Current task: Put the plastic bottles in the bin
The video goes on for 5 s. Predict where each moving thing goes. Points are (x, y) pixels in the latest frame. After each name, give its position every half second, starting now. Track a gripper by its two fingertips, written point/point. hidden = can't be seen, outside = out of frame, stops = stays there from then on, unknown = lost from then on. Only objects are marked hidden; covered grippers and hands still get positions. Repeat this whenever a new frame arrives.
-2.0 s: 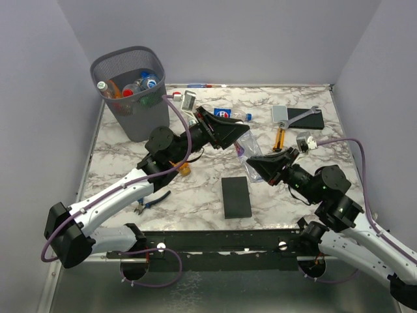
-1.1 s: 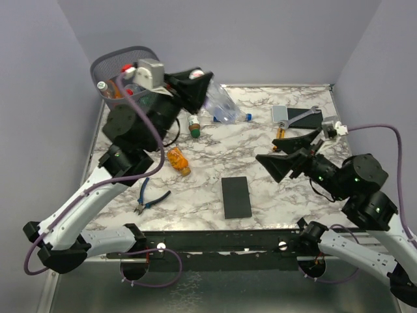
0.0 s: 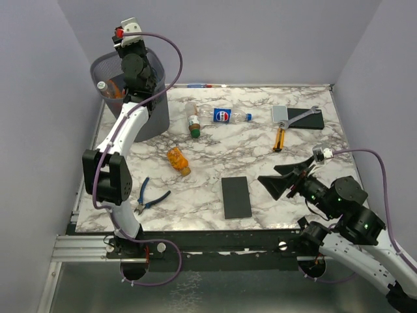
small orange bottle: (178, 160) (178, 160) (178, 160) (178, 160) (178, 160) (178, 160) (178, 160) (185, 162) (205, 169) (224, 179) (228, 183)
robot's left gripper: (116, 31)/(124, 28) (121, 49)/(131, 44) (114, 40)/(133, 30) (165, 53)/(194, 50) (169, 150)/(194, 149) (148, 166)/(169, 158) (143, 172)/(163, 162) (150, 167)/(172, 160) (165, 160)/(189, 162) (202, 160)/(211, 186) (220, 162)/(217, 186)
robot's right gripper: (259, 176)/(274, 166) (254, 178)/(269, 171) (256, 177)/(271, 170) (262, 163)/(281, 158) (226, 168)/(246, 164) (186, 173)/(203, 168) (179, 173)/(195, 166) (182, 172)/(189, 169) (211, 179)/(218, 175) (236, 194)/(242, 190) (234, 197)/(240, 192)

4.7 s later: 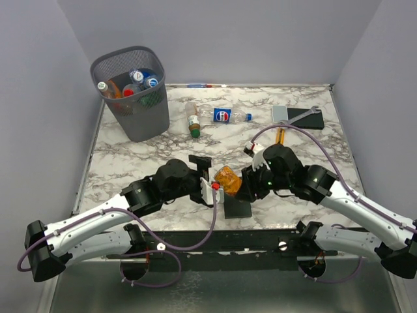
small orange bottle: (230, 182) (227, 183) (227, 181) (232, 180) (238, 178) (236, 171) (233, 167) (237, 170) (249, 174) (248, 181) (248, 183)
robot's left gripper: (212, 160)/(213, 186) (225, 168)/(220, 190) (226, 171)/(222, 187) (233, 170)/(236, 189) (244, 175)/(250, 189) (240, 167)/(245, 180) (240, 165)/(245, 178) (240, 169)/(247, 181) (211, 154)/(222, 170) (244, 148)/(259, 159) (246, 160)/(257, 165)
robot's right gripper: (236, 197)/(242, 192) (232, 197)/(237, 192) (231, 195)/(237, 189) (249, 172)/(262, 156) (248, 166)/(259, 151) (237, 171)/(246, 155) (227, 170)/(232, 155) (226, 171)/(229, 163) (239, 172)/(245, 162) (236, 181)/(241, 172) (236, 181)/(242, 172)

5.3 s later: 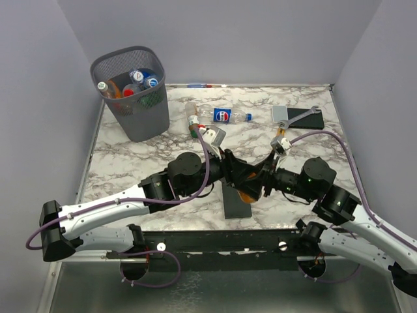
small orange bottle: (247, 183) (230, 160) (205, 116) hidden hidden hidden hidden hidden (124, 83) stops
robot's left gripper: (248, 162)/(255, 166) (227, 139)/(236, 142) (177, 70)/(190, 72) (119, 34)/(131, 30) (93, 42)/(102, 36) (105, 67)/(113, 61) (105, 78)/(125, 66) (119, 39)/(146, 25) (177, 124)/(202, 124) (158, 151)/(179, 150) (149, 161)/(169, 159)
robot's right gripper: (234, 182)/(241, 171) (235, 179)/(245, 163) (247, 179)/(258, 164) (238, 177)/(253, 168) (243, 183)/(258, 176) (246, 180)/(262, 174) (246, 181)/(262, 176) (250, 177)/(267, 172) (235, 148)/(259, 146) (236, 113)/(252, 125) (234, 113)/(243, 131)

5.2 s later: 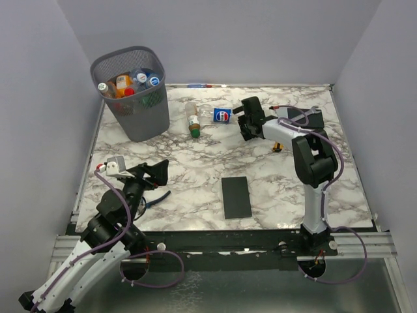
Pepsi bottle with blue cap: (225, 115) (224, 115) (223, 115) (231, 125) (244, 138) (247, 172) (247, 178) (247, 179) (239, 155) (175, 69) (131, 56)
robot's left gripper: (146, 163)/(166, 160) (144, 164)/(165, 161) (143, 165)/(164, 161) (142, 164)/(162, 160) (173, 137)/(196, 139) (234, 138)/(243, 151) (249, 138)/(255, 149) (258, 143)/(260, 146) (245, 125)/(249, 129) (125, 15)/(138, 15) (97, 14)/(107, 12)
robot's right gripper: (234, 113)/(241, 132) (232, 107)/(238, 126) (233, 110)/(237, 121) (245, 112)/(251, 120) (247, 128)/(256, 126) (248, 163)/(252, 155) (249, 166)/(252, 157) (249, 167)/(252, 158) (253, 167)/(261, 149) (266, 162)/(279, 153) (269, 166)/(283, 160)

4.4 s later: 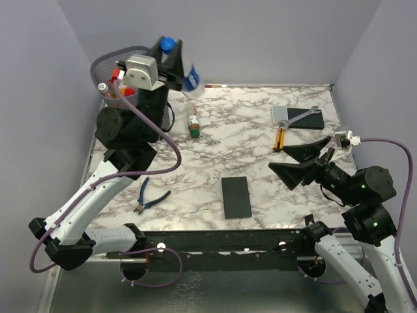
clear crumpled plastic bottle: hidden hidden (139, 78) (142, 75) (146, 70) stops
Pepsi bottle with blue cap: (186, 73) (143, 60) (110, 53) (120, 71) (124, 74) (125, 74) (125, 74) (123, 75) (118, 76) (115, 77) (114, 78)
brownish bottle with green cap: (192, 120) (192, 120) (192, 120) (192, 120) (192, 120) hidden hidden hidden hidden hidden (245, 136)
robot's left gripper: (168, 38)/(179, 40) (99, 15)/(109, 13) (87, 32)/(96, 28) (99, 53)/(106, 49) (94, 59)/(110, 50) (92, 33)/(121, 16) (191, 90)/(217, 92) (184, 122)/(205, 121) (186, 125)/(204, 122) (189, 130)/(199, 128) (222, 132)/(233, 139)
robot's right gripper: (270, 161)/(282, 146) (269, 165)/(282, 158) (267, 170)/(281, 165) (266, 170)/(281, 165) (266, 170)/(281, 165) (264, 168)/(279, 164) (257, 170)/(271, 168) (258, 173)/(273, 172) (262, 171)/(277, 169) (266, 170)/(281, 168) (273, 145)/(294, 143)

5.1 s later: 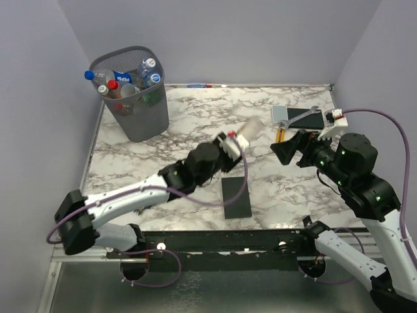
brownish bottle with green cap: (245, 136) (239, 165) (233, 184) (229, 177) (239, 159) (252, 144) (258, 141) (261, 139) (259, 139) (248, 129) (226, 108)
robot's left gripper: (228, 141)/(237, 151) (228, 181)/(225, 191) (225, 173)/(220, 181) (221, 165)/(216, 173) (225, 156)/(218, 173) (223, 137)/(243, 163) (226, 99)/(243, 103) (250, 107)/(263, 112) (253, 112)/(260, 114) (249, 112)/(257, 114) (169, 58)/(184, 60)
robot's right gripper: (273, 145)/(294, 143) (252, 165)/(266, 156) (241, 171)/(251, 160) (233, 188)/(238, 175) (234, 186)/(238, 177) (258, 156)/(266, 147) (256, 158)/(264, 149) (252, 158)/(259, 149) (251, 157)/(258, 149) (252, 160)/(265, 145) (288, 165)/(302, 147)

